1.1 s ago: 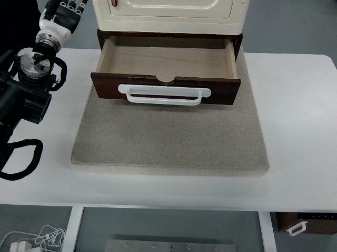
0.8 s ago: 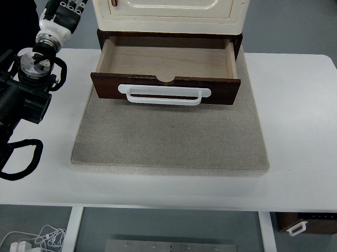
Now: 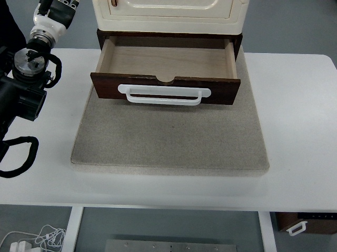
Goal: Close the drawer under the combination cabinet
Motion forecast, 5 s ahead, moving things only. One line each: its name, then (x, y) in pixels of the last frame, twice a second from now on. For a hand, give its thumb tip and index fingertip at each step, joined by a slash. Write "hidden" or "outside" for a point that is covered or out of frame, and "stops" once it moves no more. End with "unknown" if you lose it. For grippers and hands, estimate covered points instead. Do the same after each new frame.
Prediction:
black and white robot hand: outside outside outside outside outside outside (197, 103)/(256, 37) (190, 135)/(244, 87) (169, 169)/(215, 136) (155, 164)/(194, 134) (155, 151)/(189, 123)

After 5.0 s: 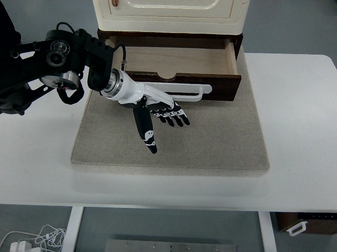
wooden drawer with white handle: (167, 69) (168, 62) (168, 55) (168, 52) stops
black and white robot hand: (155, 152)/(189, 124) (154, 135)/(182, 106) (151, 115)/(174, 84) (145, 103)/(164, 73) (145, 98)/(164, 68) (164, 99)/(186, 66) (201, 72)/(229, 31) outside outside outside outside

